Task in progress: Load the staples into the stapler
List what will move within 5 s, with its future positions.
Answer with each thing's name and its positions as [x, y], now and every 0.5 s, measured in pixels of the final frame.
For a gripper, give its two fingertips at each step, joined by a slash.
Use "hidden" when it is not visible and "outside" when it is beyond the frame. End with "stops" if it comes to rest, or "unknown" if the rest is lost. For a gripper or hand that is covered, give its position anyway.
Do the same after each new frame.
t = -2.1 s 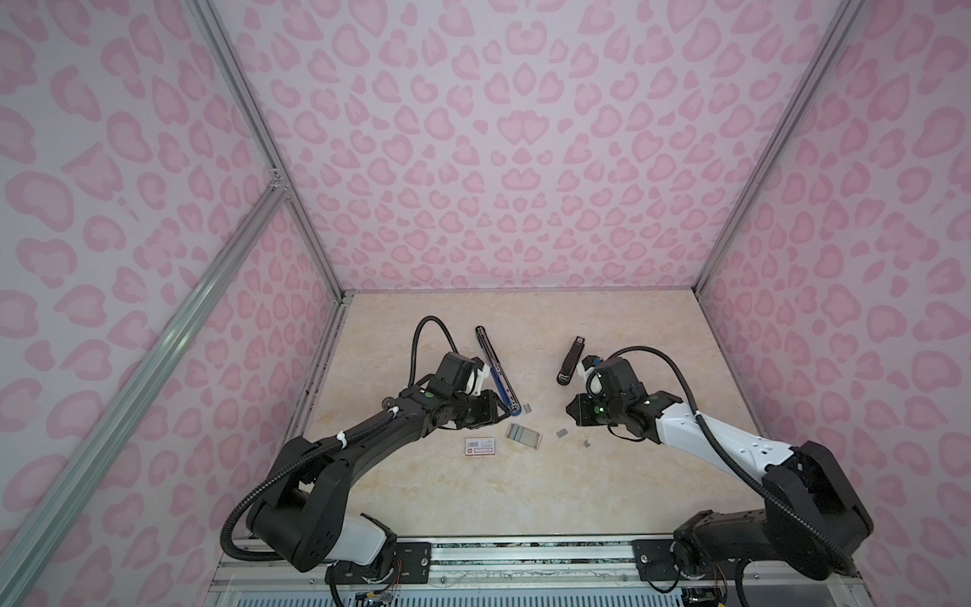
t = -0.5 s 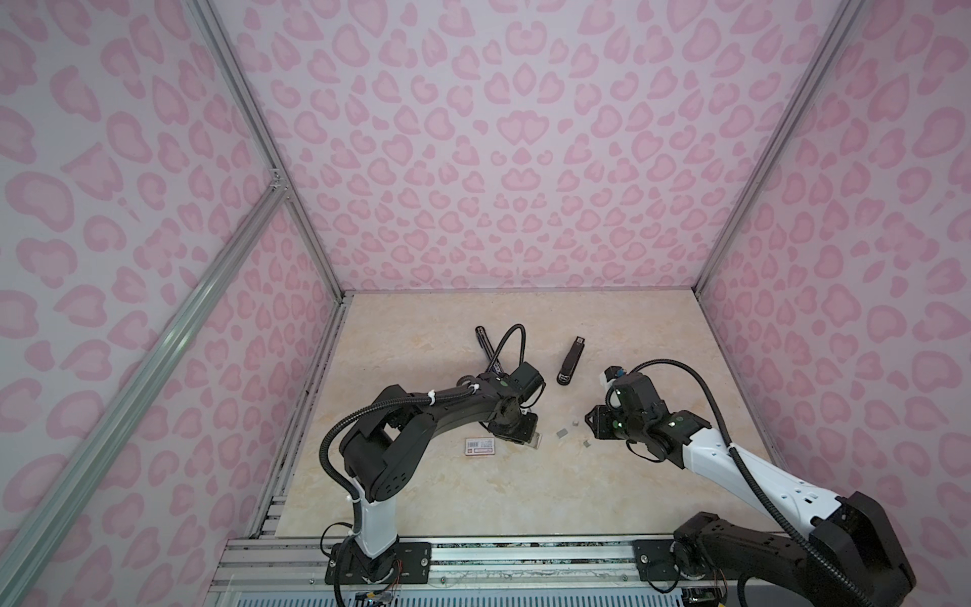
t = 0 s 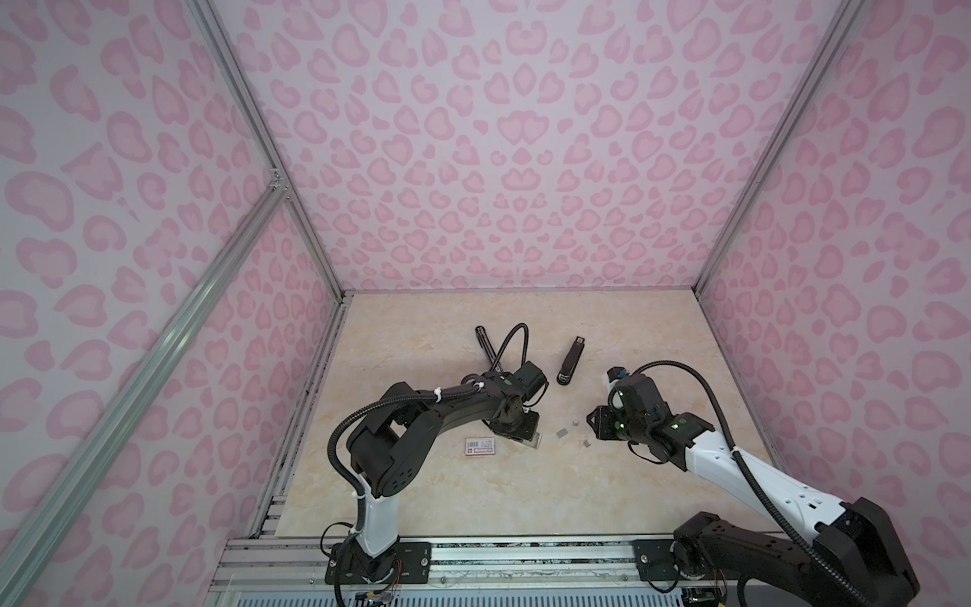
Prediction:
silver staple strip: hidden hidden [546, 408] [555, 382] [558, 381] [558, 382] [558, 382] [557, 382] [549, 378] [542, 373] [513, 365]
robot's left gripper: [521, 437]/[524, 437] [525, 434]/[525, 434] [546, 407]/[546, 407] [555, 386]/[555, 386] [559, 383]/[559, 383] [559, 384]/[559, 385] [559, 385]/[559, 385] [557, 384]/[559, 385] [534, 379]/[537, 380] [481, 388]/[489, 384] [453, 410]/[465, 403]
robot's right gripper: [588, 419]/[596, 419] [589, 415]/[597, 415] [582, 391]/[591, 393] [577, 369]/[578, 368] [572, 370]/[569, 367] [563, 370]/[561, 366] [559, 371]/[558, 369] [557, 372]/[556, 371] [559, 369]/[559, 368] [538, 362]/[541, 362] [506, 357]/[510, 356]

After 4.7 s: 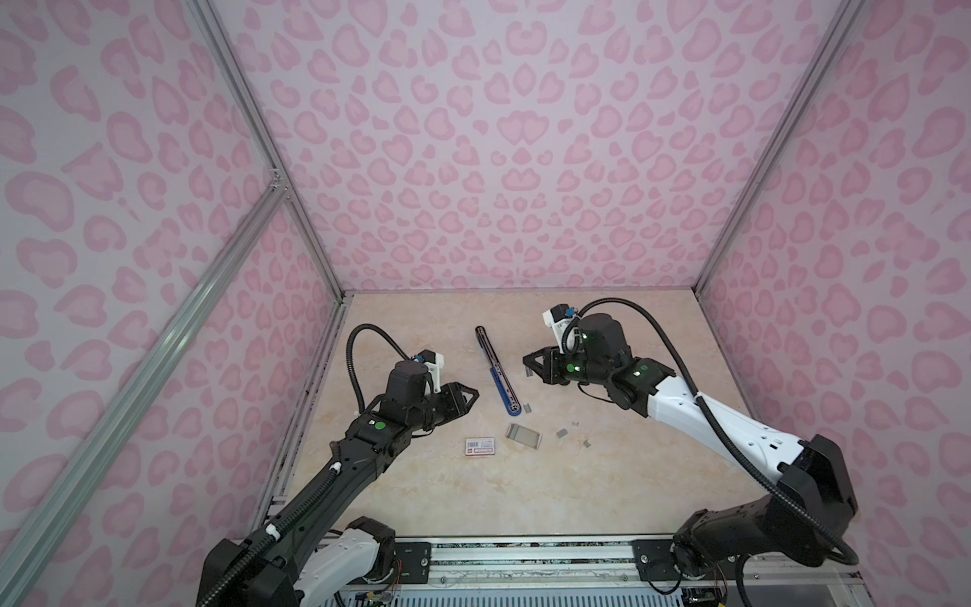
silver staple strip: [526, 369] [504, 363] hidden hidden hidden hidden hidden hidden hidden hidden hidden
robot's left gripper: [467, 399]/[478, 394] [452, 413]/[464, 407] [453, 416]/[468, 408] [455, 418]/[469, 410] stops
robot's right gripper: [524, 359]/[528, 359] [499, 354]/[504, 353] [496, 360]/[500, 359] [495, 363]/[498, 362] [495, 365]/[499, 364] [497, 365]/[501, 364] [497, 367]/[501, 366] [498, 371]/[502, 370] [490, 364]/[499, 361] [488, 371]/[499, 368] [493, 380]/[503, 376]

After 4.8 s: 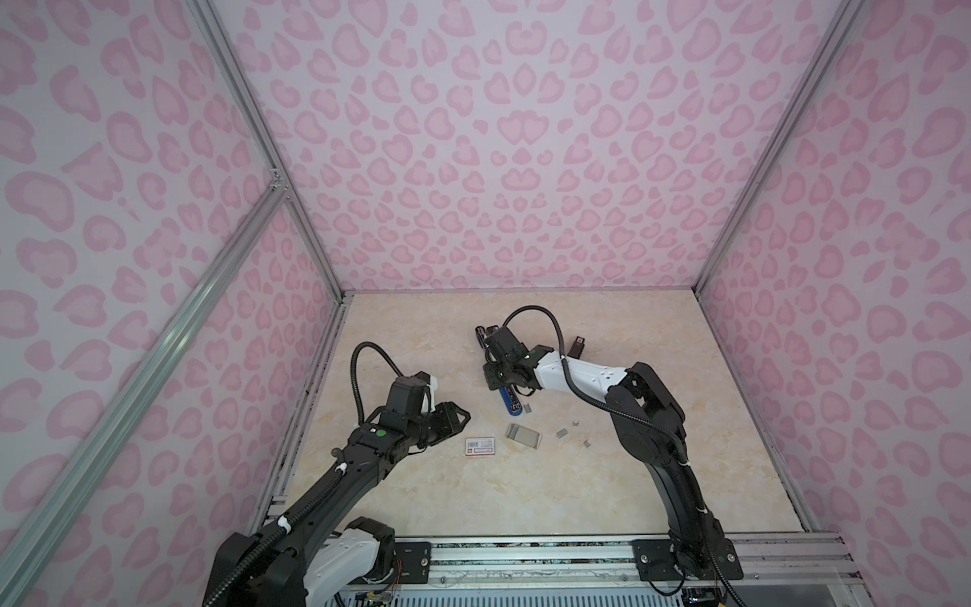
blue stapler: [498, 370] [498, 370] [498, 370] [499, 372] [499, 372] [503, 377] [504, 378] [478, 381] stops
robot's left gripper: [455, 424]/[469, 416] [455, 424]/[469, 417] [455, 425]/[469, 417] [455, 425]/[469, 417] [455, 425]/[469, 417] [455, 425]/[469, 417] [456, 421]/[470, 413] [449, 409]/[464, 401] [432, 391]/[459, 379] [460, 359]/[485, 352] [477, 357]/[495, 357]
robot's right gripper: [489, 375]/[500, 372] [499, 391]/[510, 387] [498, 387]/[511, 383] [493, 378]/[504, 374] [496, 389]/[506, 385] [504, 395]/[516, 391] [519, 390]/[527, 388] [477, 400]/[485, 397] [476, 399]/[487, 393] [516, 387]/[530, 384] [516, 375]/[528, 374]

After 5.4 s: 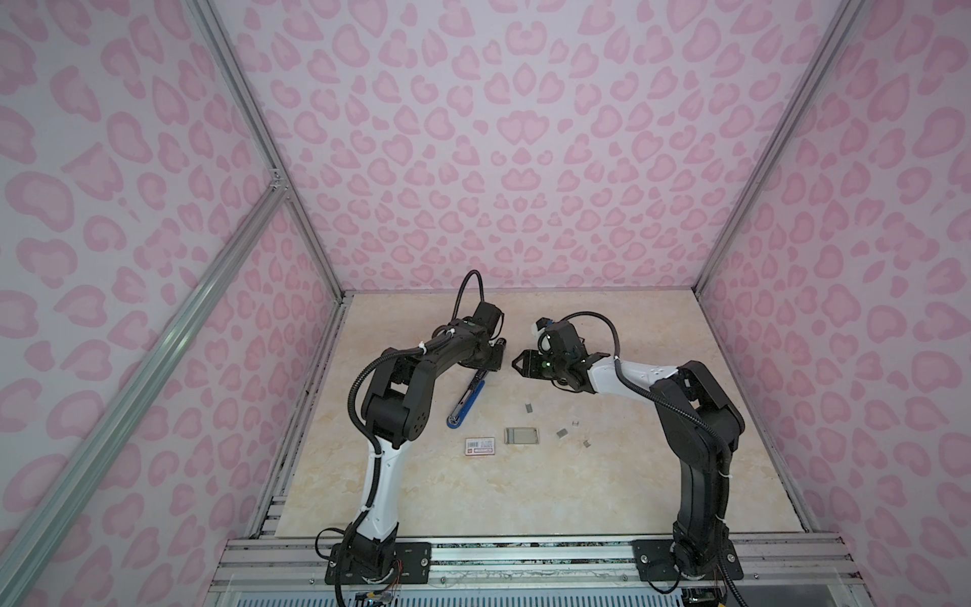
blue stapler: [475, 384] [479, 387] [482, 392] [485, 394] stops
robot's left gripper: [485, 364]/[497, 365] [491, 358]/[504, 361] [493, 362]/[500, 363] [497, 360]/[505, 361] [503, 359]/[510, 361] [490, 362]/[504, 365] [458, 417]/[474, 418] [460, 420]/[475, 420] [466, 420]/[474, 420] stops
robot's right gripper: [512, 363]/[524, 365] [513, 358]/[525, 361] [513, 354]/[525, 358] [504, 341]/[514, 347] [502, 337]/[507, 342] [506, 338]/[510, 341] [506, 337]/[510, 340] [506, 337]/[509, 340] [505, 336]/[508, 338] [504, 335]/[508, 338] [496, 328]/[500, 329]

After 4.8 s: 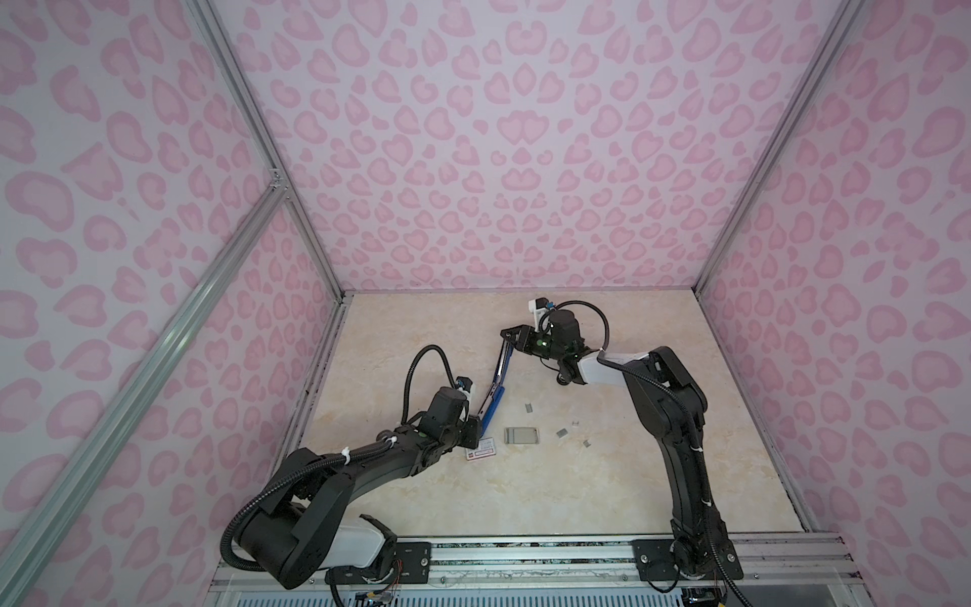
robot's left gripper: [473, 422]/[478, 423] [472, 419]/[477, 420] [470, 418]/[476, 419] [469, 417]/[474, 418] [468, 415]/[473, 416] [470, 404]/[475, 405] [470, 399]/[476, 400] [471, 398]/[476, 398] [471, 394]/[476, 394] [473, 397]/[478, 397] [466, 414]/[480, 416]
robot's right gripper: [501, 333]/[505, 334] [485, 337]/[491, 335] [476, 351]/[484, 346] [476, 356]/[485, 351] [475, 360]/[483, 354] [471, 364]/[479, 359] [470, 367]/[479, 361] [473, 366]/[482, 361] [470, 376]/[478, 372] [496, 374]/[504, 372] [515, 379]/[524, 378]

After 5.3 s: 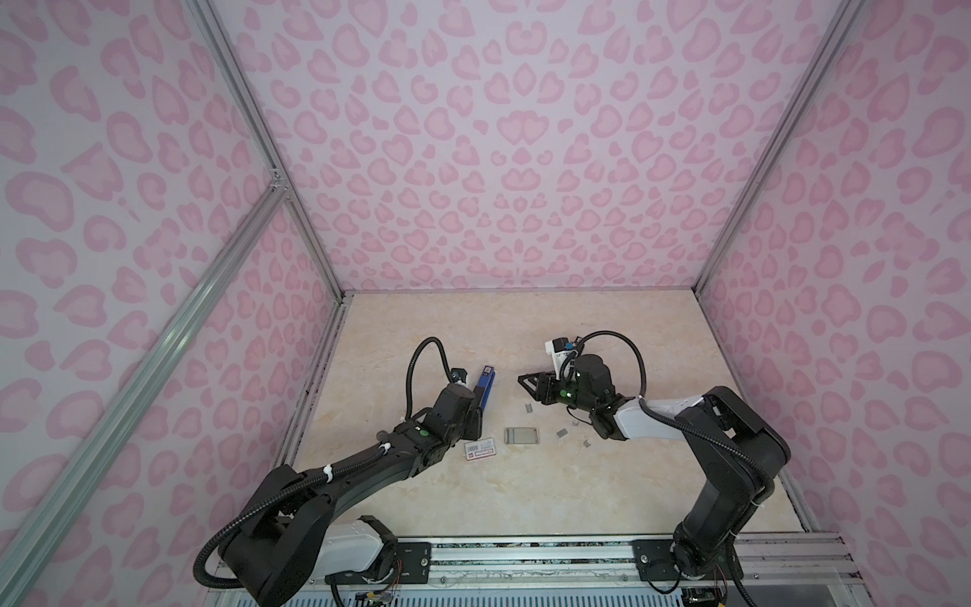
blue stapler: [481, 392] [479, 394] [478, 395] [478, 391] [485, 379] [496, 363] [502, 357] stops
robot's left gripper: [458, 410]/[480, 412] [464, 396]/[485, 398] [470, 404]/[480, 406] [472, 401]/[482, 402] [477, 388]/[487, 389] [494, 365]/[504, 366] [486, 349]/[507, 350] [452, 359]/[490, 359] [401, 374]/[440, 367] [358, 383]/[397, 372] [363, 380]/[400, 373]
robot's right gripper: [519, 379]/[527, 378] [519, 397]/[529, 393] [525, 406]/[536, 401] [529, 407]/[539, 403] [542, 405]/[553, 402] [557, 404]/[568, 402] [560, 401]/[575, 398] [566, 385]/[590, 383] [599, 365]/[638, 368] [645, 370]/[687, 378] [650, 370]/[691, 377]

